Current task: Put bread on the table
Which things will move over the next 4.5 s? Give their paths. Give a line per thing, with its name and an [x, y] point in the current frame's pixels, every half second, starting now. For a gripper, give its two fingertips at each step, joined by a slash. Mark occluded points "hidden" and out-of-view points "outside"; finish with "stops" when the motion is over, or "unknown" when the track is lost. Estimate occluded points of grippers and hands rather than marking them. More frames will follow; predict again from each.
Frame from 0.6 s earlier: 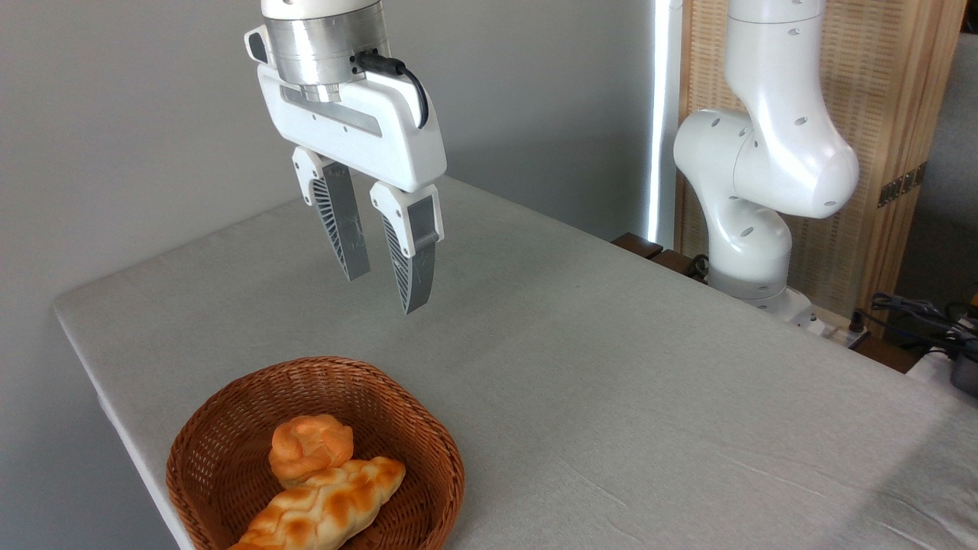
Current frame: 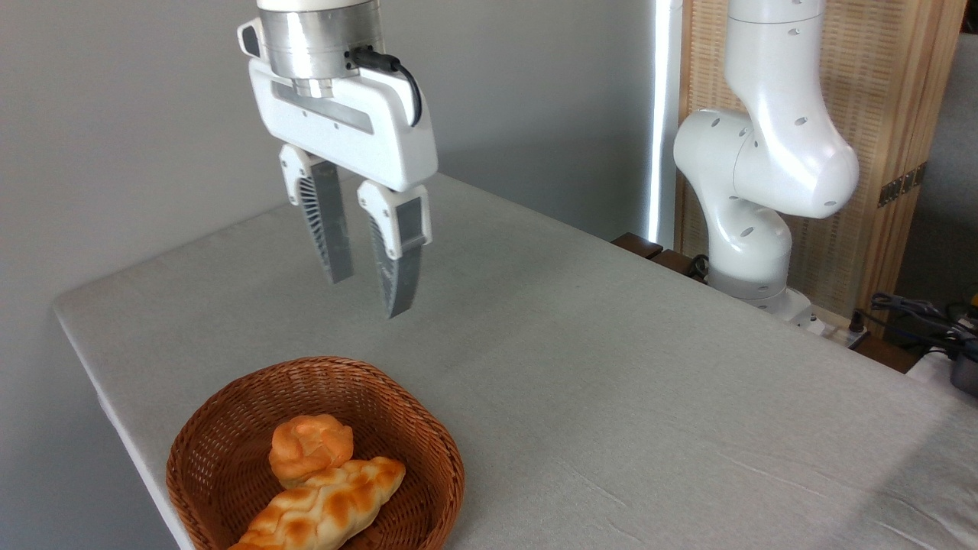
round orange bread roll: [310, 449] [308, 450] [306, 450] [302, 450] [306, 435] [366, 377] [408, 376] [450, 375] [473, 373] [469, 371]
robot gripper: [338, 281]/[393, 316] [321, 336]/[365, 369] [304, 390]/[337, 422] [289, 434]/[311, 461] [297, 416]/[309, 433] [356, 353]/[368, 367] [401, 356]/[412, 367] [445, 358]/[455, 368] [435, 338]/[456, 353] [341, 284]/[393, 316]

